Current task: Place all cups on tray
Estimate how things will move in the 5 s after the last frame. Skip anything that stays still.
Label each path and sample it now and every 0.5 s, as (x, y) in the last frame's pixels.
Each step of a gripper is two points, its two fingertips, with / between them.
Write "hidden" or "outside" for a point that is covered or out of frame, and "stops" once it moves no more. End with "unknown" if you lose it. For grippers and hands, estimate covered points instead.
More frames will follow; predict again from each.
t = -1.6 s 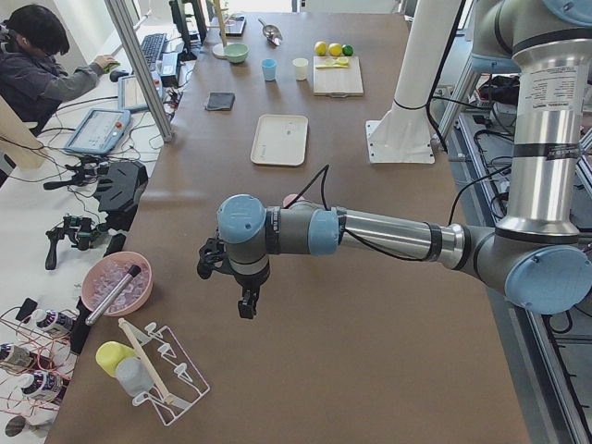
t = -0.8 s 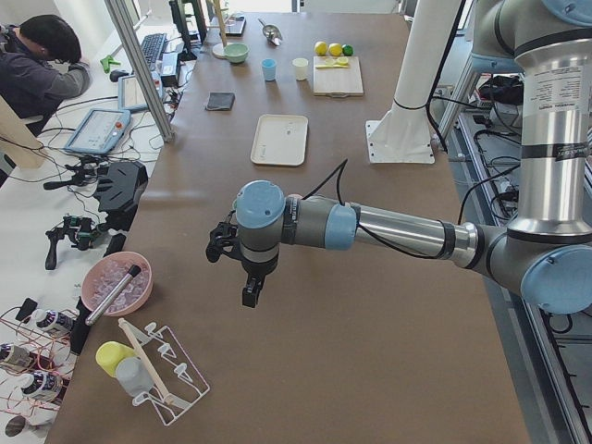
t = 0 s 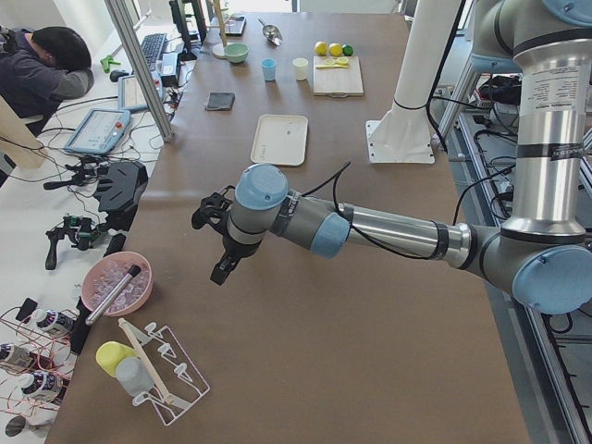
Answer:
green cup: hidden hidden (246, 212) (246, 212) (246, 212) (246, 211) (246, 205) (248, 179) (254, 158) (261, 148) (263, 147)
robot's left gripper: (222, 280)/(242, 253) (200, 274)/(221, 246) (217, 243)/(231, 216) (233, 228)/(241, 203) (234, 221)/(242, 200) (236, 225)/(242, 210) (240, 210)/(240, 209) (239, 185)/(239, 184) (249, 158)/(250, 157) (260, 149)/(260, 148) (260, 150)/(261, 146)
robot's right gripper: (288, 2)/outside (286, 2)/outside (279, 17)/(277, 8) (275, 38)/(274, 30) (275, 41)/(274, 32) stops

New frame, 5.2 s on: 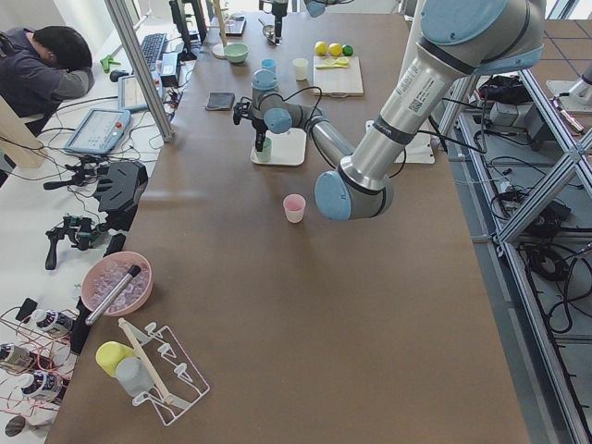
cream cup: (301, 68) (301, 68) (301, 68) (300, 69) (298, 70) (295, 74) (295, 88) (298, 107) (298, 112) stops
robot's left gripper: (260, 150)/(261, 145) (253, 148)/(257, 130) (242, 151)/(247, 133) (240, 151)/(246, 134) (240, 152)/(246, 135) (236, 159)/(243, 141) (230, 184)/(240, 165) (230, 190)/(240, 171) (231, 192)/(241, 173) (245, 204)/(253, 184) (276, 216)/(281, 196)
robot's right gripper: (278, 45)/(277, 36) (284, 46)/(285, 38) (299, 57)/(299, 48) (302, 63)/(301, 55) (298, 65)/(298, 64) (292, 70)/(292, 70) (293, 88)/(293, 88) (299, 104)/(299, 103) (296, 110)/(297, 106) (284, 98)/(288, 89) (267, 70)/(270, 60)

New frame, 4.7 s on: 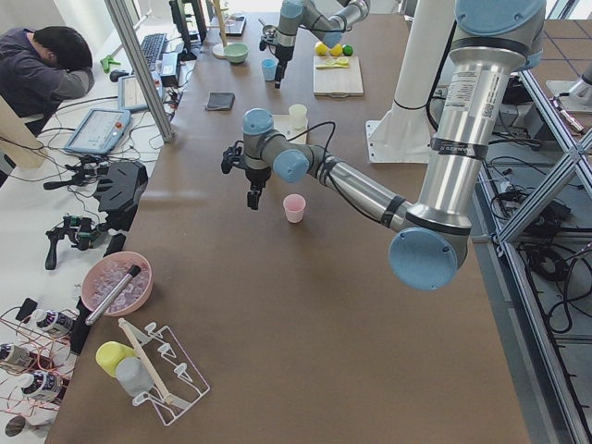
pink cup: (294, 208) (294, 208) (294, 208) (295, 196) (295, 173) (296, 149) (292, 148) stops
robot's left gripper: (255, 209)/(262, 189) (283, 219)/(288, 199) (290, 229)/(294, 213) (294, 209)/(295, 209) (293, 175)/(293, 175) (295, 152)/(295, 151) (290, 148)/(290, 148) (288, 151)/(290, 142) (275, 147)/(279, 129) (266, 149)/(270, 131) (258, 152)/(263, 134)
robot's right gripper: (278, 90)/(282, 80) (264, 61)/(266, 51) (260, 47)/(261, 37) (260, 42)/(261, 33) (260, 44)/(260, 34) (256, 50)/(256, 40) (257, 51)/(257, 42) (261, 55)/(261, 45) (266, 59)/(266, 50) (271, 67)/(271, 62) (269, 67)/(269, 66)

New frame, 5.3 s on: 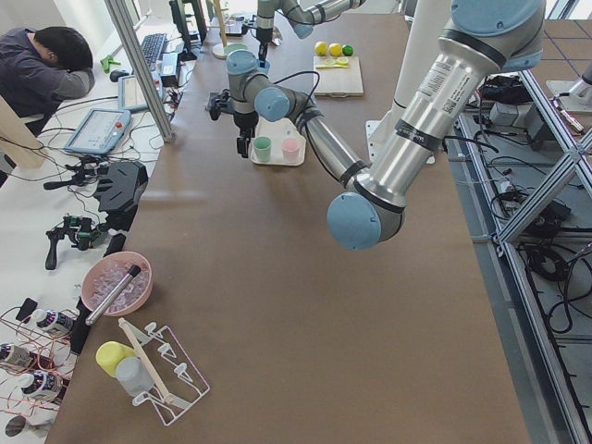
blue cup: (263, 70) (267, 86) (271, 102) (270, 109) (268, 114) stops
robot's left gripper: (245, 158)/(252, 140) (230, 185)/(241, 165) (228, 194)/(240, 173) (229, 195)/(240, 175) (223, 207)/(236, 186) (216, 257)/(231, 230) (248, 313)/(259, 280) (262, 329)/(268, 295) (274, 325)/(279, 290) stops
robot's right gripper: (263, 68)/(263, 68) (267, 85)/(267, 84) (274, 103)/(274, 103) (268, 105)/(271, 100) (255, 80)/(258, 70) (253, 35)/(254, 27) (264, 4)/outside (284, 6)/outside (290, 9)/outside stops

